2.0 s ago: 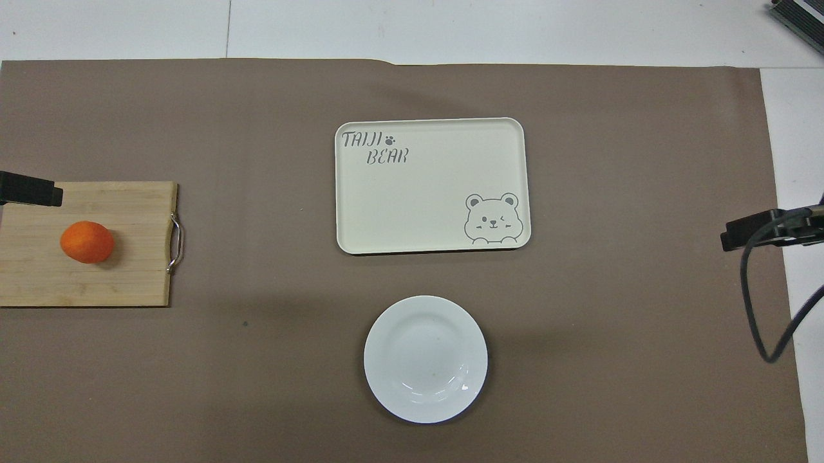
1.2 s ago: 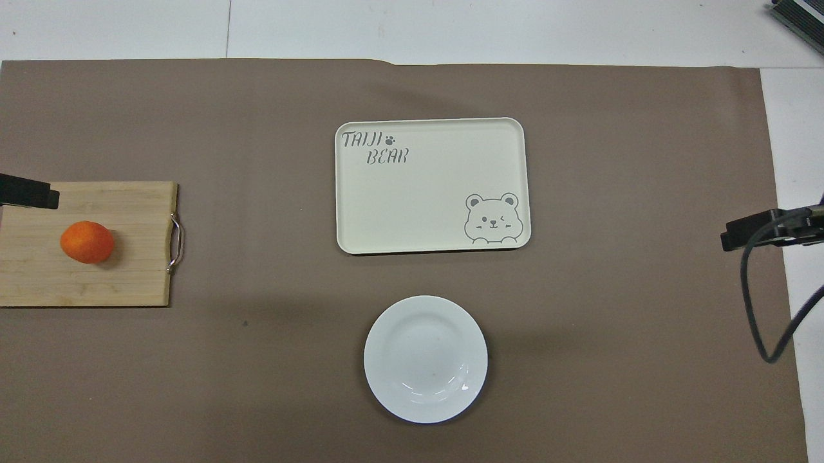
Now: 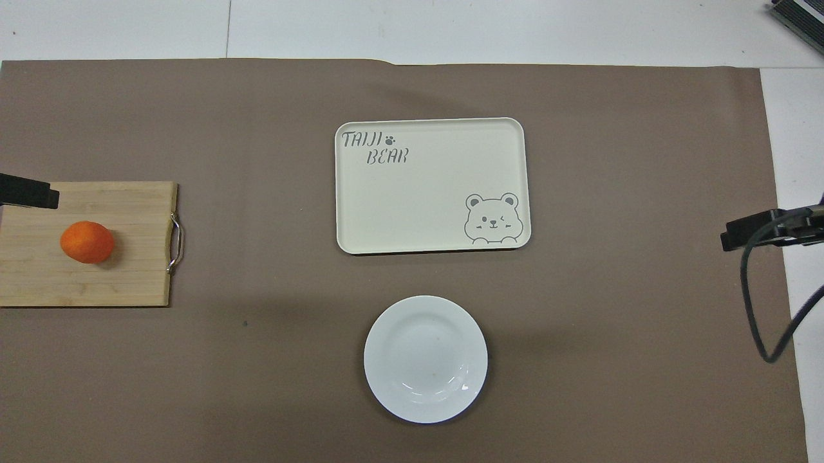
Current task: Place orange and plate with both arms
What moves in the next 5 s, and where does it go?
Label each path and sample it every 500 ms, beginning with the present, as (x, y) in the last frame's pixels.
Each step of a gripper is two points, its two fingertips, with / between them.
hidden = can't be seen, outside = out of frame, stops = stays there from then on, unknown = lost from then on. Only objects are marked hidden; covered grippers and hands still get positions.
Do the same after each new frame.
orange: (86, 242) (86, 242) (86, 242) (86, 242) (86, 242) (86, 242) (86, 242) (86, 242) (81, 240) (84, 228) (160, 226)
robot's left gripper: (49, 198)/outside (49, 198)/outside (50, 198)/outside (52, 197)/outside (27, 180)/outside (67, 196)/(11, 182) (100, 218)/(52, 209) (109, 239)/(63, 232) (102, 238)/(64, 233) (98, 222)/(58, 215) (189, 215)/(150, 206)

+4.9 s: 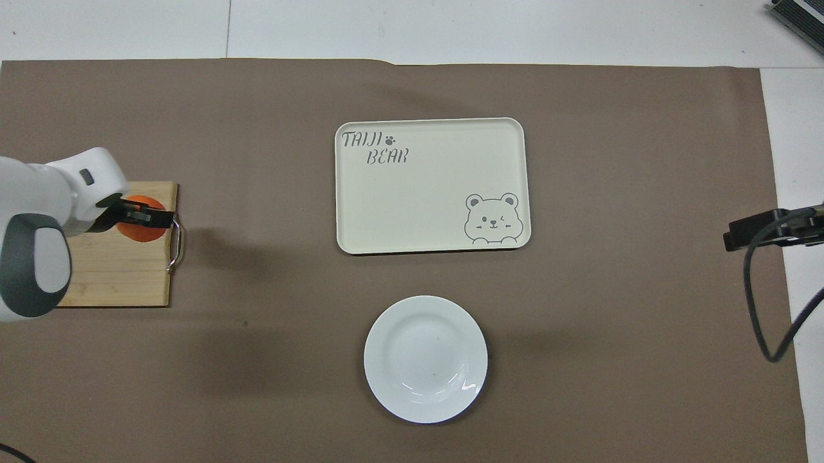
orange: (142, 219) (279, 273) hidden hidden hidden hidden (424, 361) stops
robot's left gripper: (169, 216)/(130, 206) (319, 242)/(278, 239) (409, 329)/(368, 325) (434, 354)/(394, 352) (439, 352)/(397, 351) (440, 347)/(392, 345) (390, 281)/(339, 278) (263, 220)/(206, 212) (129, 169)/(63, 157) (73, 170)/(2, 156) (58, 178)/outside
robot's right gripper: (795, 238)/(723, 242) (795, 238)/(723, 242) (804, 239)/(731, 242) (754, 262)/(691, 264) (689, 285)/(633, 290) (632, 304)/(585, 306) (577, 333)/(542, 340) (541, 343)/(513, 350) (516, 354)/(489, 357) (496, 363)/(469, 365) (479, 371)/(455, 371)

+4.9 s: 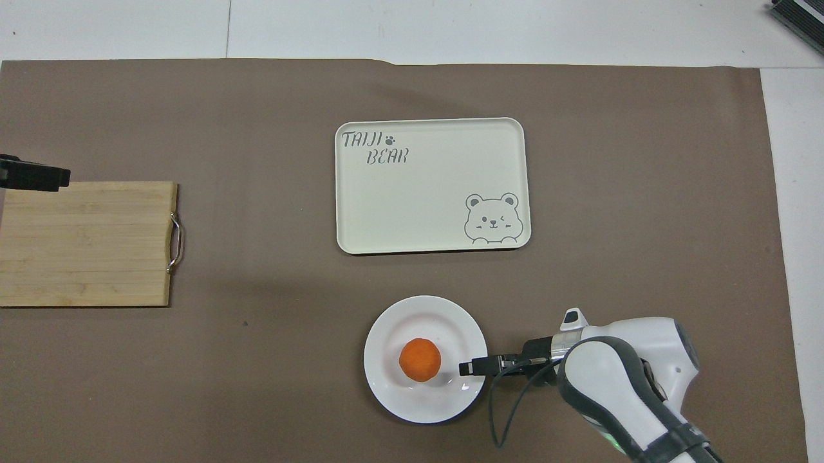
orange: (420, 359) (416, 359) (405, 371) (407, 373) (430, 339) (441, 270) (444, 217) (445, 194) (442, 178) (444, 169) (447, 168)
white round plate: (425, 359) (421, 359) (417, 363) (413, 354) (414, 313) (428, 246) (432, 193) (430, 185) stops
robot's left gripper: (61, 176)/outside (38, 188)/outside (42, 185)/outside (52, 192)/outside (56, 199)/outside (58, 199)/outside stops
robot's right gripper: (482, 370)/(458, 370) (459, 374)/(439, 374) (449, 375)/(446, 375) (452, 377)/(450, 376) (446, 337)/(444, 336) (459, 272)/(457, 270) (459, 218)/(457, 216) (454, 217)/(452, 215) (468, 214)/(454, 200) (506, 206)/(478, 186) (592, 206)/(556, 193)

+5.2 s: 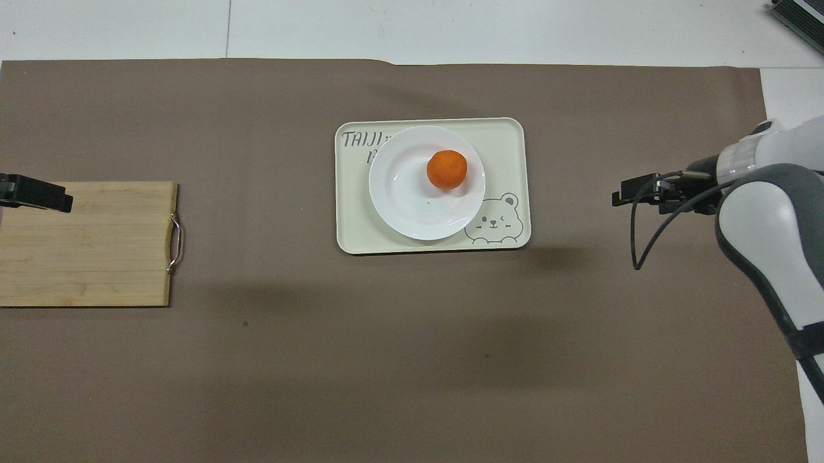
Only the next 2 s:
robot's right gripper: (650, 209)/(608, 201) (752, 212)/(690, 217) (805, 229)/(732, 235) (797, 231)/(724, 238) (793, 239)/(720, 243)

